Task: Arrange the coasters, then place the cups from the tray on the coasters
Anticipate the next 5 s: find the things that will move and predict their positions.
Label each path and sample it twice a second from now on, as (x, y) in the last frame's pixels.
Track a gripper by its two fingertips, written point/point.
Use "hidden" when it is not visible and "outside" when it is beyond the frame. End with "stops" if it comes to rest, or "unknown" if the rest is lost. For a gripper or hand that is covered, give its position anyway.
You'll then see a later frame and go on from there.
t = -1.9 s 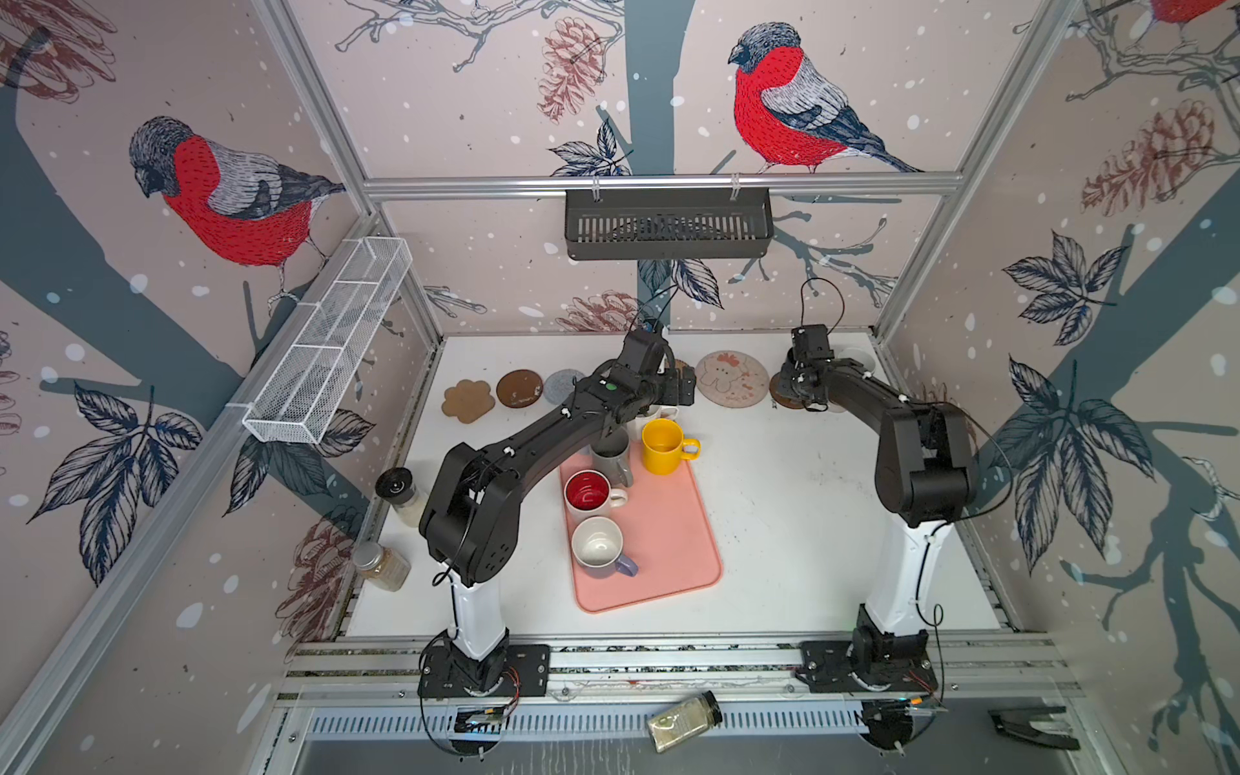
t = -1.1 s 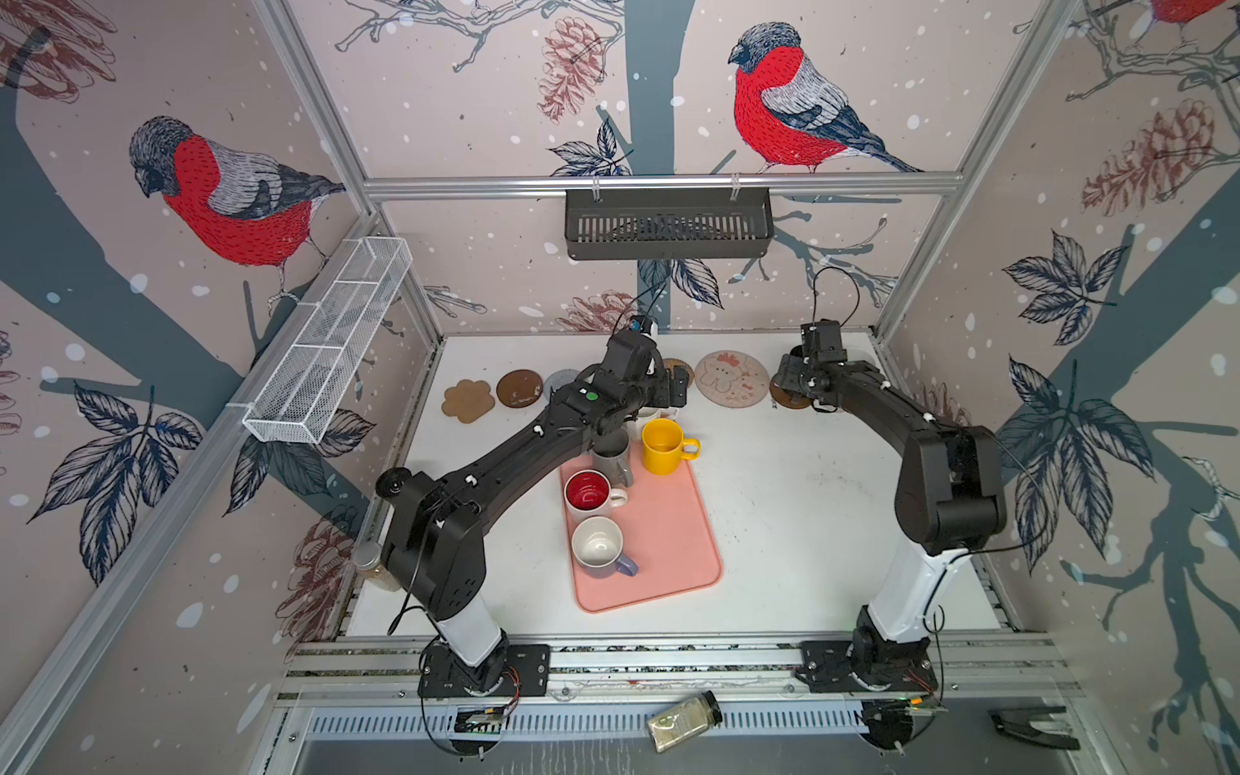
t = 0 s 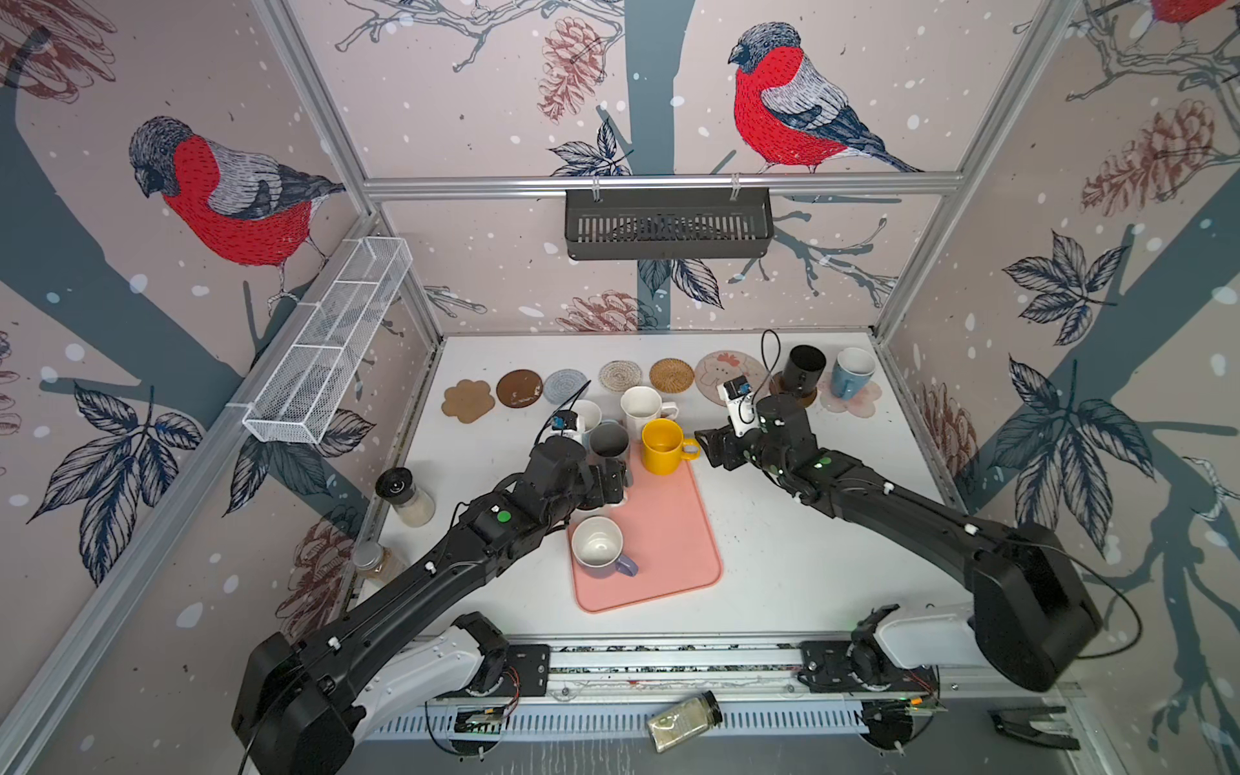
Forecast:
yellow mug: (665, 446) (665, 446) (665, 446) (665, 446) (663, 447) (661, 449) (661, 449) (661, 449) (674, 441) (712, 414) (744, 379)
robot's left gripper: (576, 466)/(624, 465) (552, 481)/(600, 478) (555, 467)/(604, 466) (543, 464)/(591, 462) (544, 465)/(591, 463) (543, 466)/(590, 464) (542, 465)/(590, 464) (543, 465)/(590, 464) (543, 465)/(591, 464) (574, 450)/(622, 453) (581, 443)/(629, 446)
robot's right gripper: (696, 435)/(727, 420) (671, 455)/(697, 435) (683, 448)/(705, 431) (682, 452)/(701, 436) (673, 469)/(687, 453) (670, 477)/(683, 463) (665, 469)/(677, 461) (670, 471)/(678, 467) (677, 469)/(683, 466) (733, 434)/(741, 433) (747, 395)/(754, 395)

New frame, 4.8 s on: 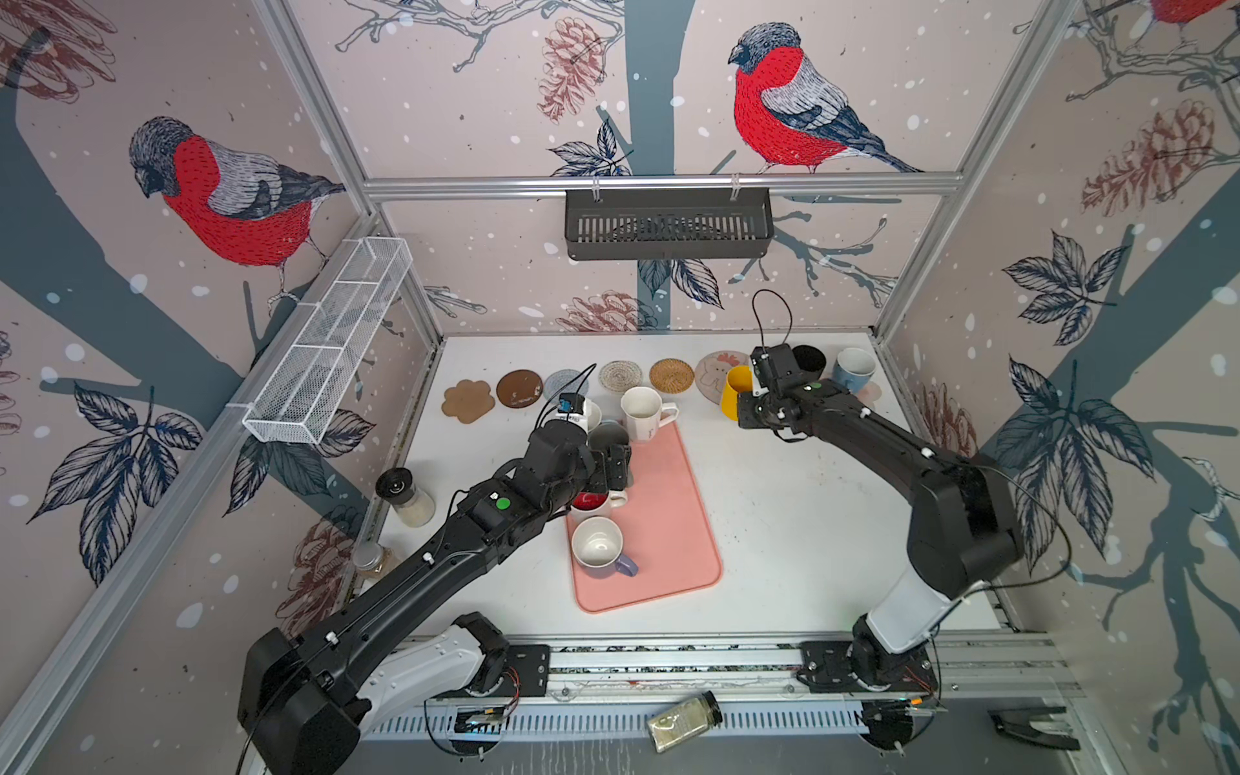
yellow mug: (742, 393) (744, 362) stops
robot's left gripper: (581, 447)/(629, 450) (580, 438)/(629, 442) (578, 437)/(628, 442) (574, 442)/(621, 445) (569, 465)/(605, 466) (595, 475)/(630, 477) (609, 473)/(642, 474) (613, 469)/(642, 469) (617, 470)/(637, 470) (621, 473)/(634, 473) (630, 478)/(639, 478)
robot's right gripper: (745, 411)/(752, 411) (742, 375)/(749, 375) (736, 373)/(743, 373) (729, 374)/(749, 374) (732, 366)/(764, 367) (754, 406)/(790, 414) (757, 411)/(792, 420) (753, 412)/(788, 420) (741, 415)/(776, 421) stops

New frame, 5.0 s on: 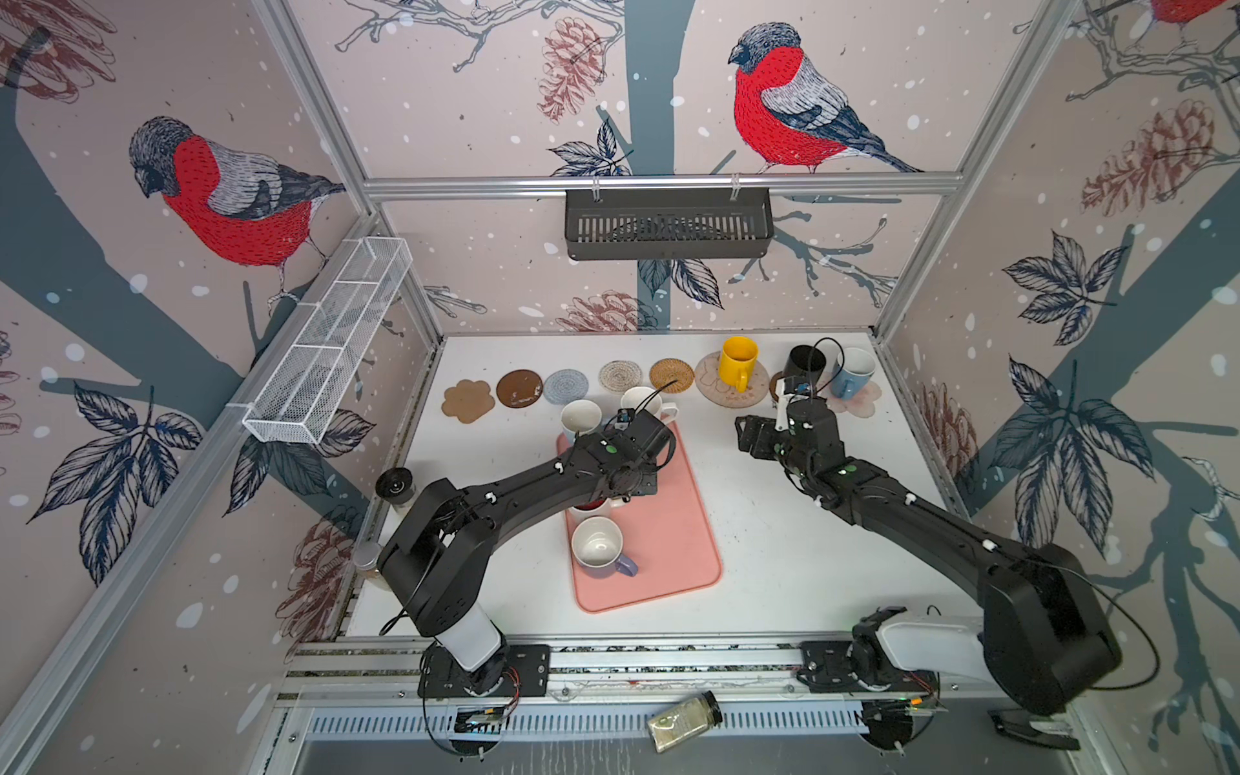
grey mug: hidden (610, 453) (610, 449) (626, 423) (642, 396) (661, 364) (688, 329) (682, 337) (678, 343) (675, 351) (674, 355)
robot's left gripper: (630, 478)/(639, 478) (628, 483)/(649, 484) (634, 477)/(644, 477) (631, 478)/(638, 479) (631, 460)/(639, 460) (645, 389)/(653, 390) (677, 347)/(684, 348) (672, 359)/(678, 360) (671, 360)/(676, 361) (667, 364)/(672, 365) (663, 367)/(669, 368)

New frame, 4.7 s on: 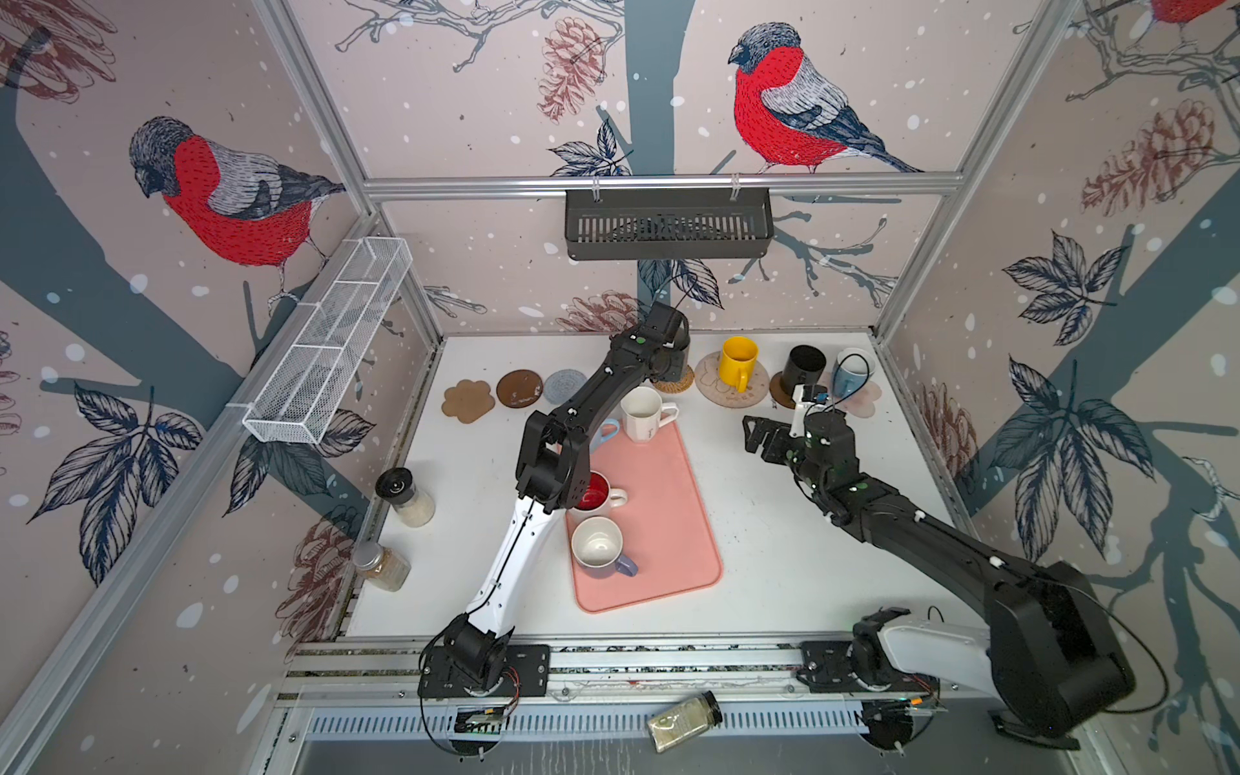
robot's left gripper: (663, 365)/(669, 366) (664, 366)/(670, 367) (659, 361)/(679, 364) (645, 355)/(685, 363) (611, 350)/(659, 355) (549, 428)/(601, 431) (524, 451)/(573, 447) stops
robot's right gripper: (745, 419)/(786, 428) (745, 419)/(786, 428) (745, 419)/(786, 428) (746, 417)/(787, 425) (733, 404)/(772, 403) (676, 390)/(704, 381) (659, 399)/(677, 390) (645, 425)/(659, 411) (643, 437)/(661, 423) (645, 433)/(664, 423) (653, 433)/(663, 428)

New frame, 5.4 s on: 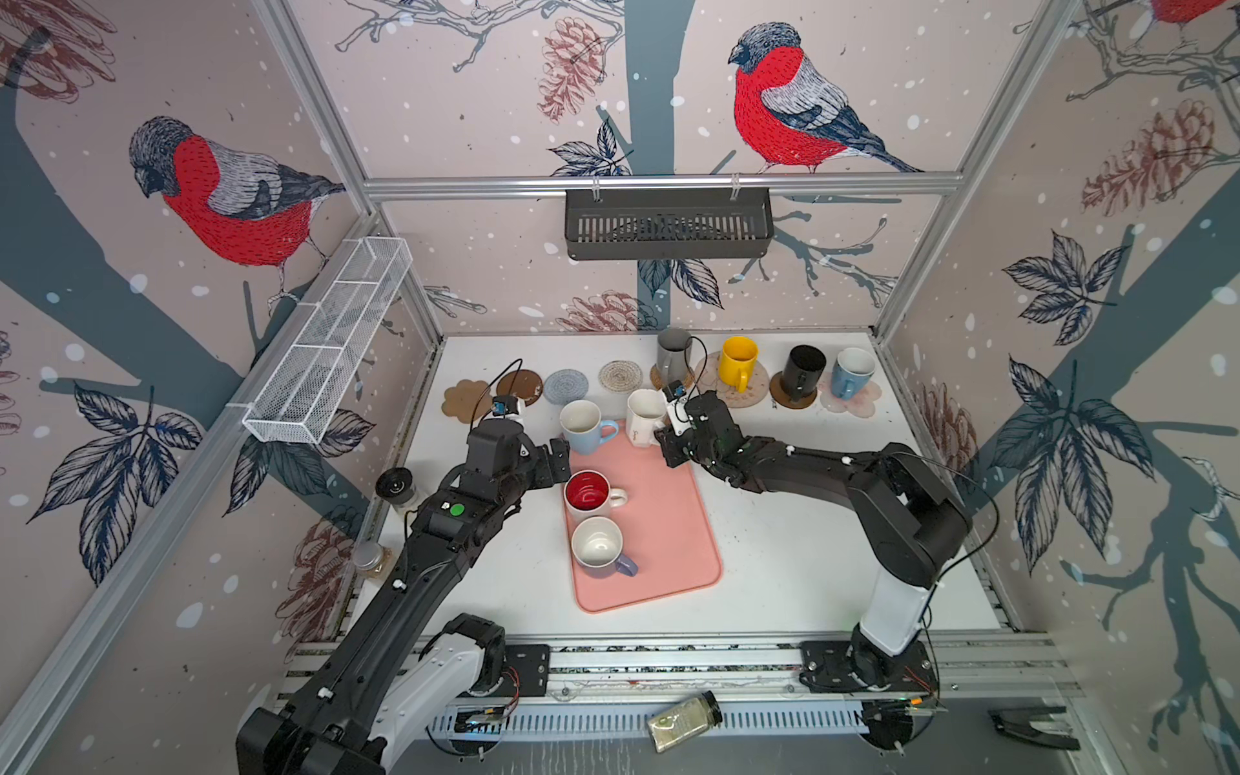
white speckled mug: (647, 415) (639, 387) (632, 358) (631, 351) (622, 352) stops
robot's left gripper: (518, 451)/(567, 445) (514, 439)/(563, 431) (513, 417)/(563, 409) (514, 422)/(564, 413) (515, 423)/(565, 415) (516, 423)/(566, 415) (514, 422)/(564, 415) (523, 431)/(566, 427) (571, 460)/(612, 458) (598, 438)/(644, 428) (600, 439)/(641, 422)
robot's right gripper: (654, 433)/(661, 430) (651, 415)/(658, 412) (638, 375)/(645, 372) (633, 365)/(639, 363) (627, 364)/(633, 361) (621, 363)/(634, 357) (615, 360)/(643, 347) (632, 353)/(666, 339) (689, 393)/(727, 384) (744, 416)/(785, 419) (736, 424)/(773, 427)

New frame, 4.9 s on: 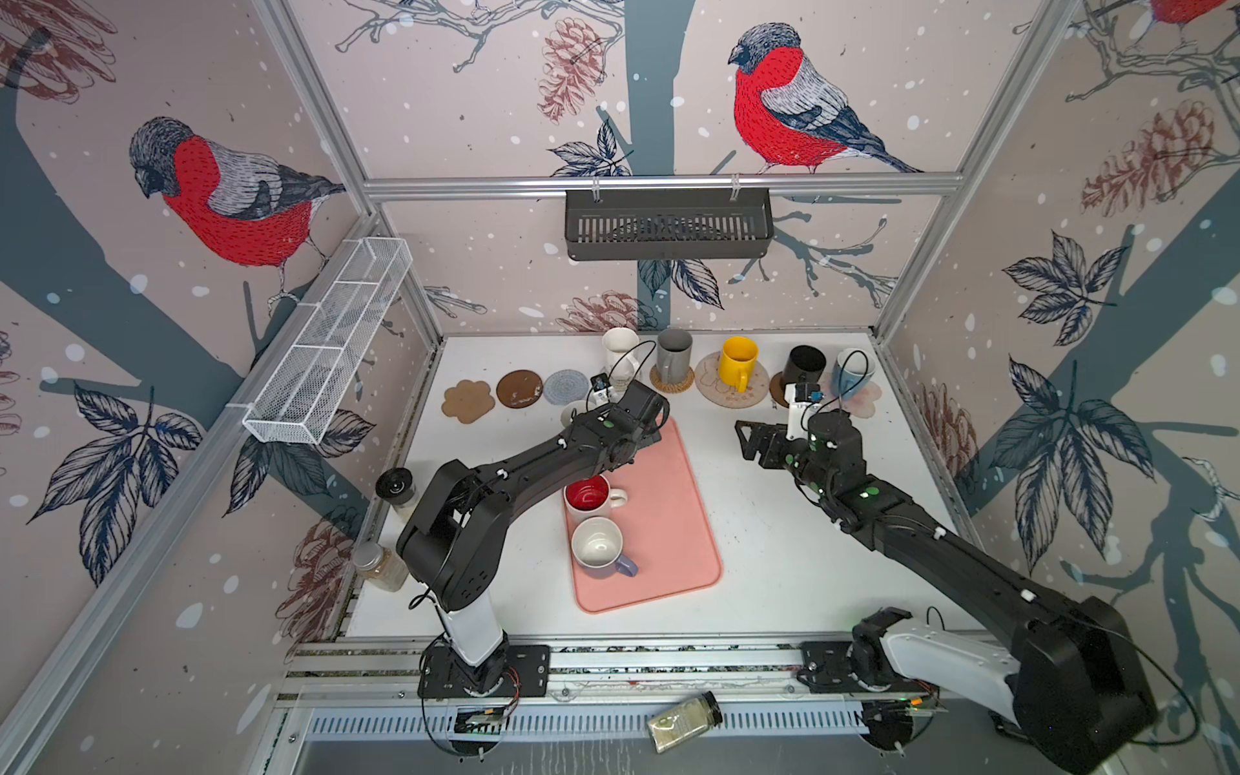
robot's left gripper: (602, 438)/(643, 422) (599, 444)/(633, 419) (598, 439)/(625, 416) (599, 441)/(619, 425) (598, 445)/(616, 432) (596, 433)/(622, 414) (597, 437)/(615, 425) (598, 441)/(607, 434) (593, 445)/(599, 442) (595, 444)/(601, 441) (589, 422)/(596, 419)

